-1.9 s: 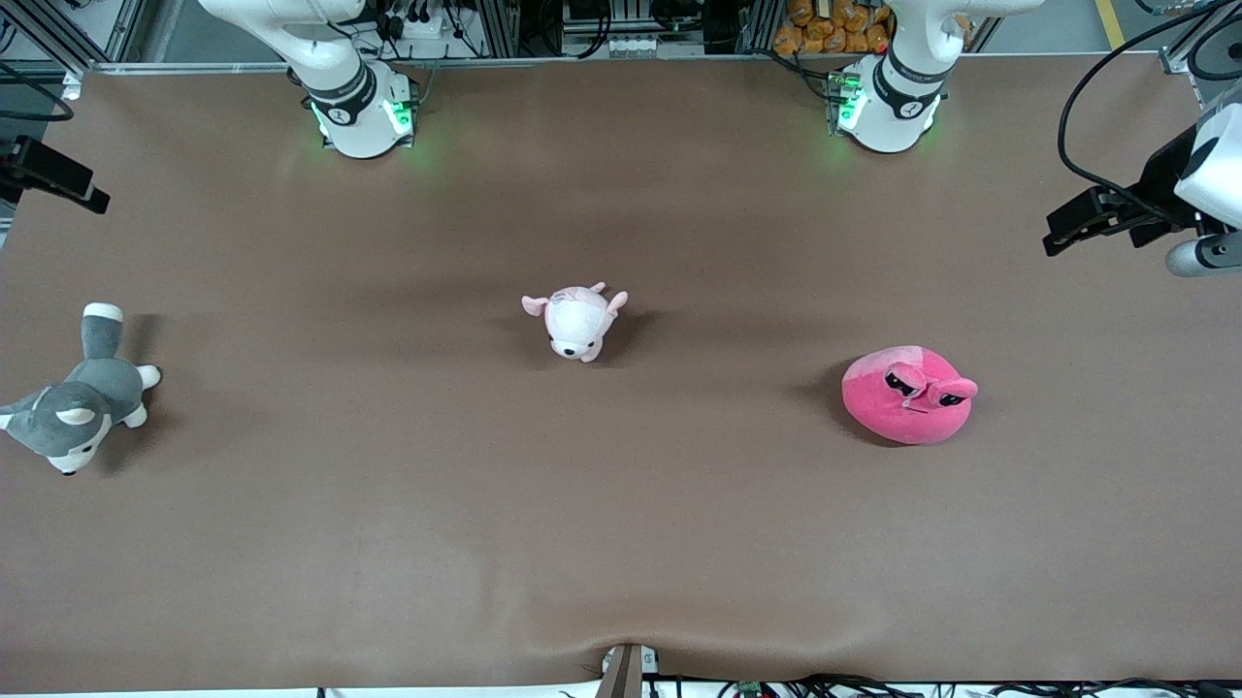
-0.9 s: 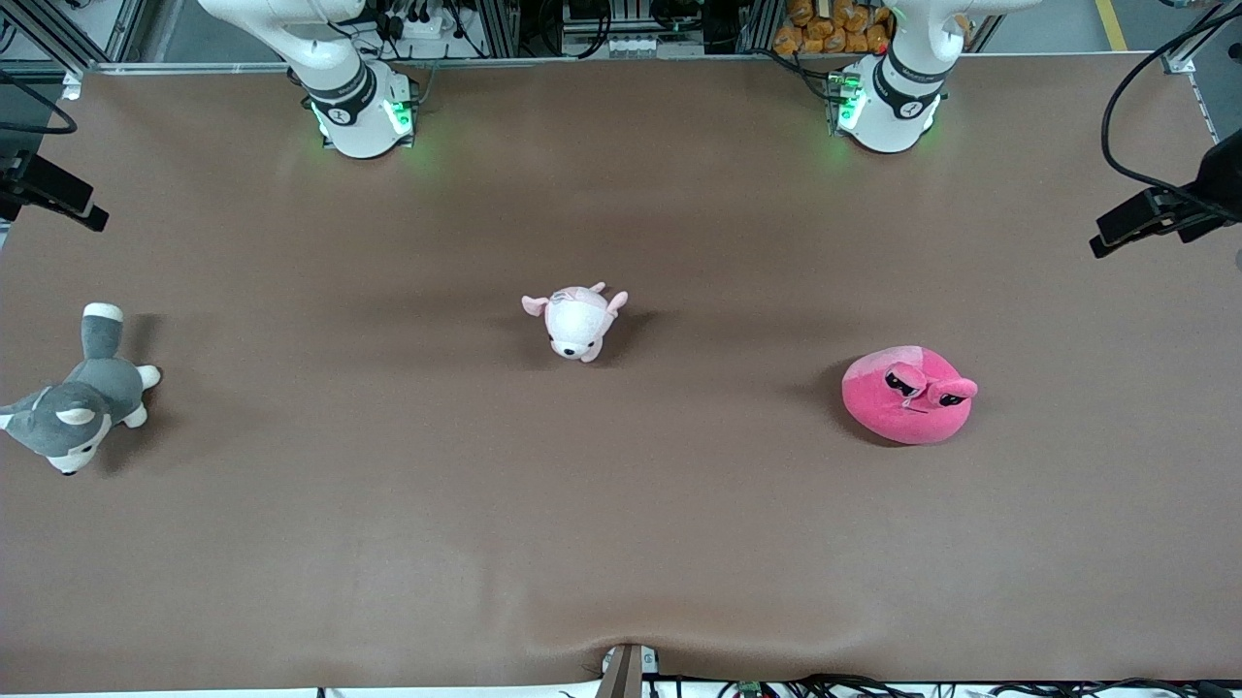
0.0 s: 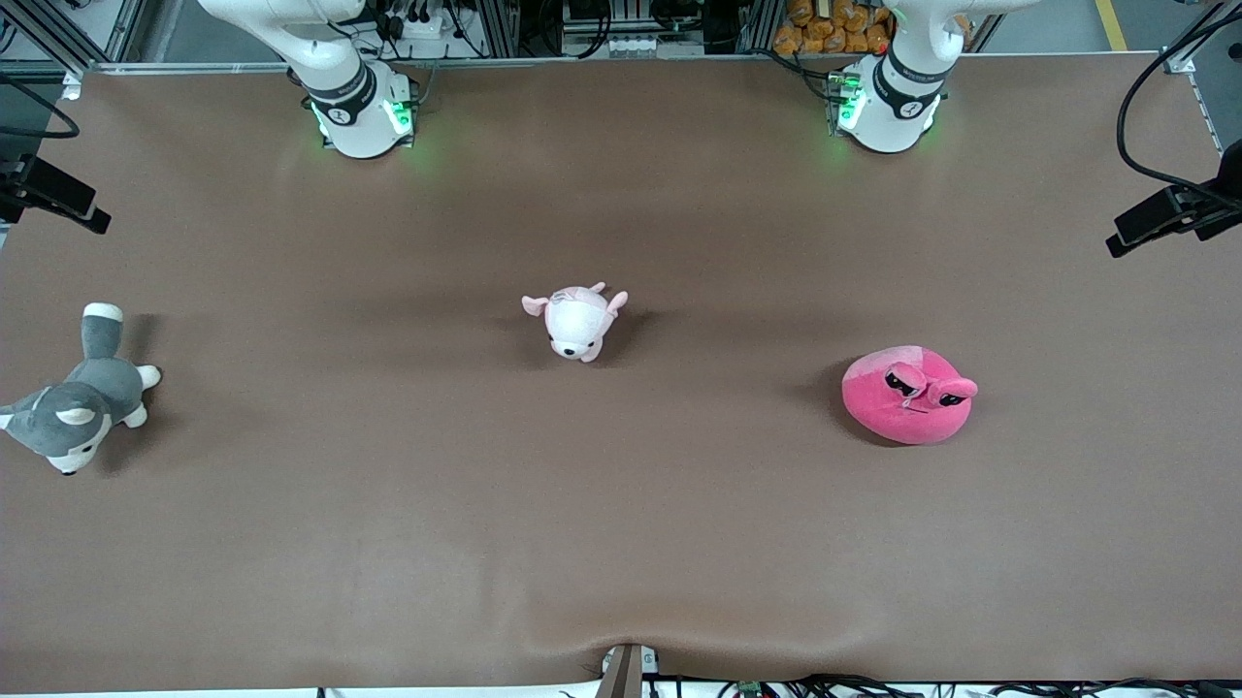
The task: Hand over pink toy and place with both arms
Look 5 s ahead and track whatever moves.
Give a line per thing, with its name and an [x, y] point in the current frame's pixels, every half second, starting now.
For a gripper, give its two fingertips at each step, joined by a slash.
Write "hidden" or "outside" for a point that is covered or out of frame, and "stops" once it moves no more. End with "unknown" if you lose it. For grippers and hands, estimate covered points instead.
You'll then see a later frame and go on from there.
robot's left gripper: [1118, 254]/[1199, 236] [1119, 256]/[1199, 236] [1111, 285]/[1185, 260] [1096, 315]/[1158, 279] [1078, 332]/[1131, 287] [1060, 348]/[1096, 291] [1049, 374]/[1083, 318] [1050, 386]/[1079, 328] [1082, 392]/[1086, 324] [1054, 405]/[1049, 336] [1042, 417]/[1035, 350]

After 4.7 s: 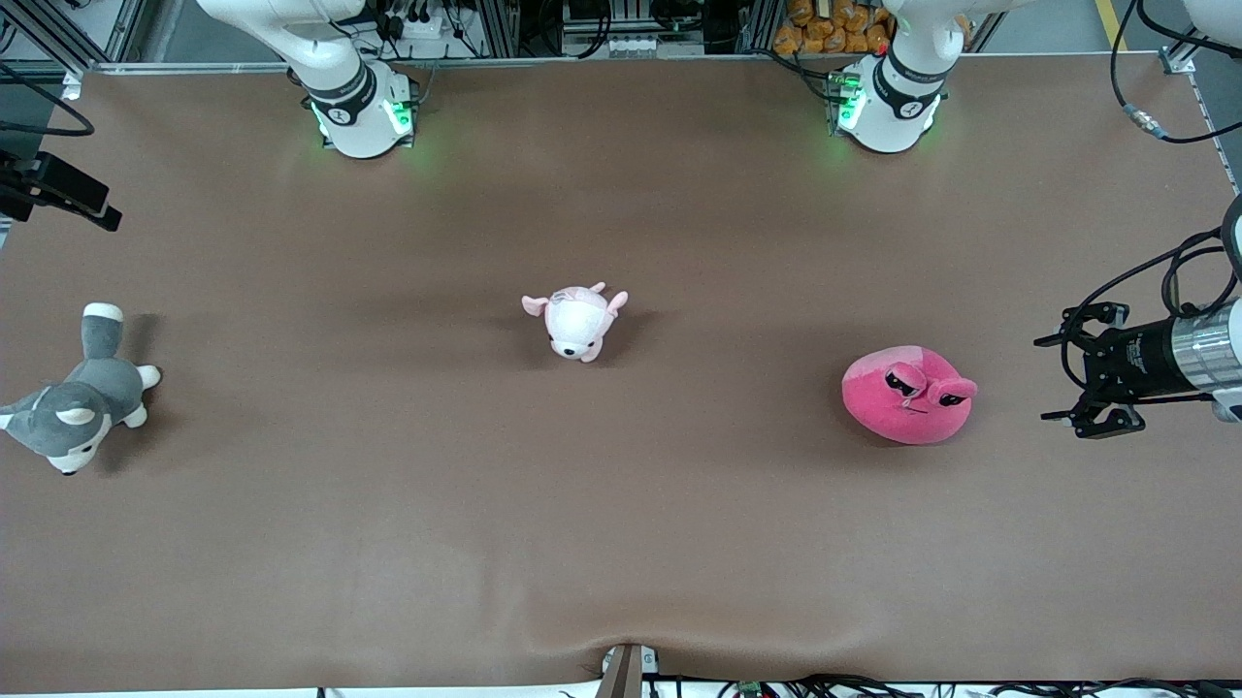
bright pink round plush toy: [908, 394] [908, 394] [908, 394] [908, 394] [908, 394] [907, 394] [897, 393] [875, 391] [826, 392] [754, 360] [693, 324]
robot's left gripper: [1048, 411]/[1041, 343] [1037, 420]/[1028, 354] [1012, 427]/[1003, 364] [989, 422]/[981, 361] [967, 412]/[962, 364] [959, 399]/[956, 375] [945, 391]/[945, 385] [921, 382]/[920, 375] [867, 363]/[866, 356] [790, 329]/[788, 322] [716, 295]/[714, 288]
robot's right gripper: [32, 214]/[115, 223] [38, 214]/[121, 222] [38, 214]/[121, 222] [50, 223]/[133, 229] [89, 232]/[161, 243] [149, 254]/[214, 274] [254, 319]/[319, 333] [301, 355]/[365, 365] [378, 364]/[433, 357] [447, 352]/[493, 349] [523, 320]/[569, 333]

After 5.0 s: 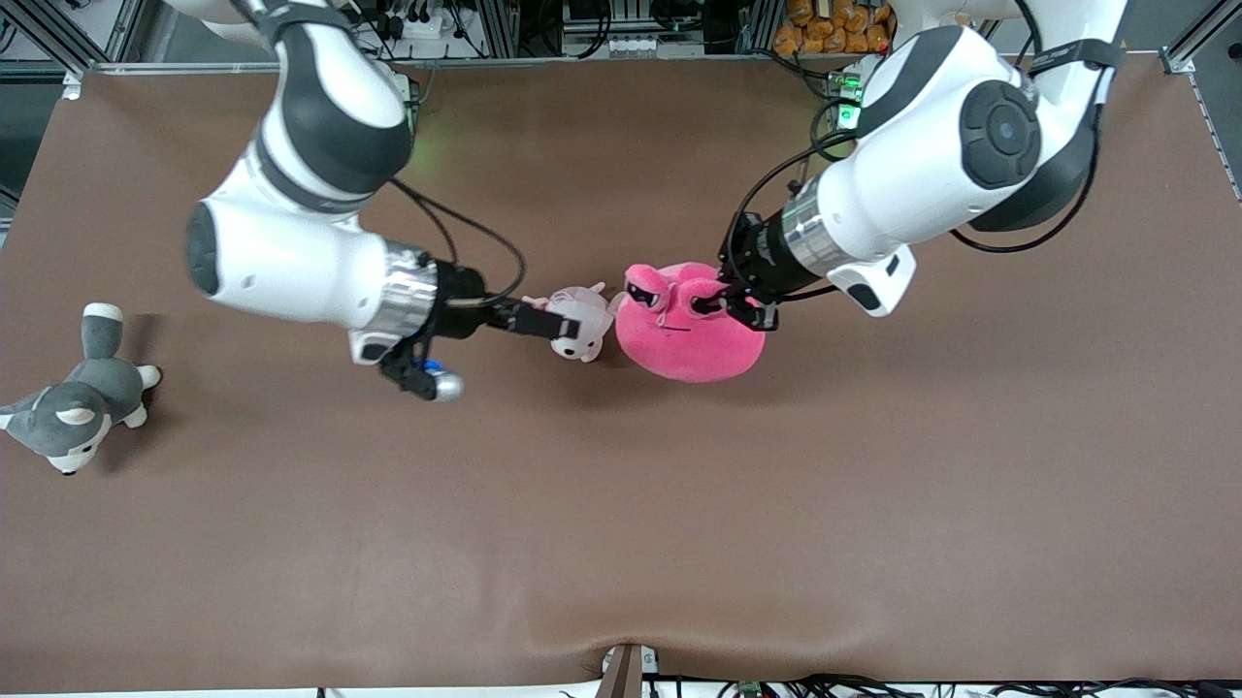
bright pink round plush toy: [689, 322] [661, 323] [646, 324] [647, 324] [642, 326] [602, 338] [559, 363] [407, 371] [351, 362] [313, 357] [305, 358]
robot's left gripper: [712, 295]/[711, 288] [669, 292]/[667, 284] [657, 287]/[656, 280] [654, 287]/[653, 280] [654, 290]/[651, 279] [693, 335]/[673, 275] [765, 363]/[745, 291] [850, 352]/[855, 280] [918, 320]/[956, 264] [978, 287]/[1040, 253] [1010, 258]/[1083, 241]
robot's right gripper: [530, 316]/[576, 330] [573, 289]/[622, 306] [583, 284]/[632, 301] [590, 288]/[628, 302] [602, 296]/[617, 301] [598, 304]/[606, 307] [526, 332]/[533, 334] [362, 346]/[367, 348] [296, 349]/[301, 350] [267, 336]/[270, 338] [269, 342]/[275, 345]

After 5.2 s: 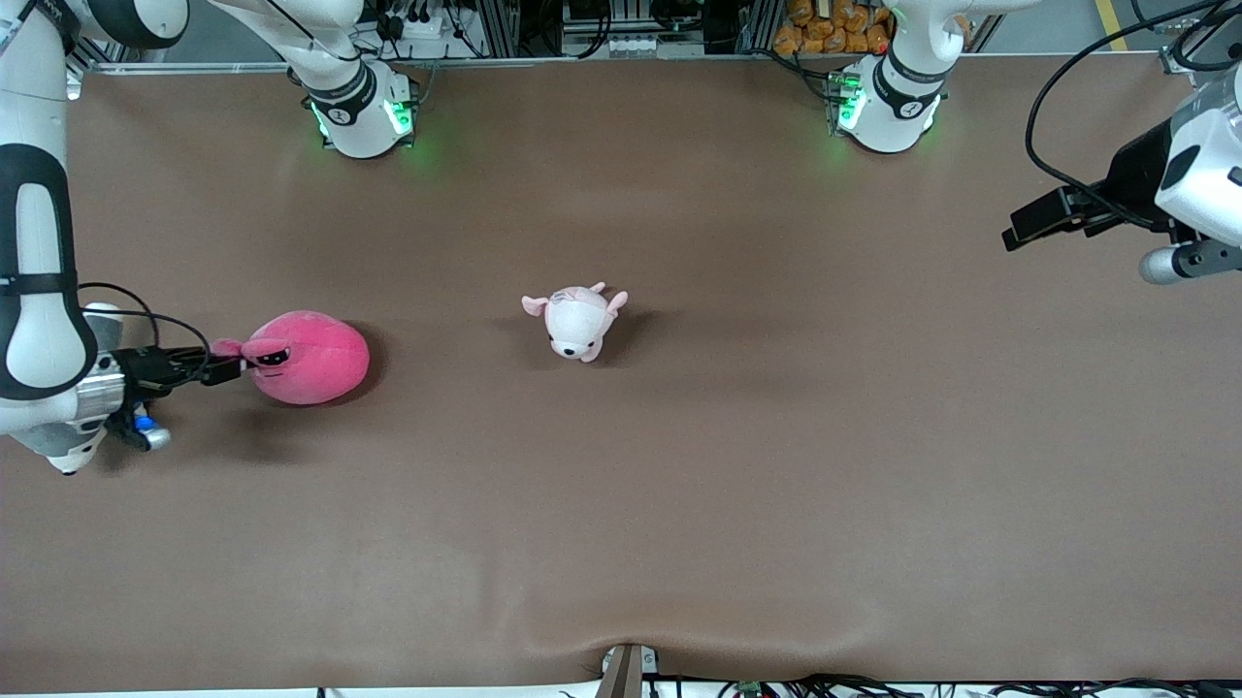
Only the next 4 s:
robot's left gripper: [1011, 248]/[1085, 232] [992, 215]/[1067, 205] [1008, 215]/[1086, 204] [1027, 233]/[1105, 220] [1033, 250]/[1111, 237] [1020, 254]/[1099, 242] [1030, 249]/[1108, 237] stops
robot's right gripper: [242, 352]/[257, 357] [180, 379]/[227, 383] [128, 367]/[198, 359] [101, 266]/[177, 261] [85, 247]/[162, 246] [75, 246]/[154, 246] stops

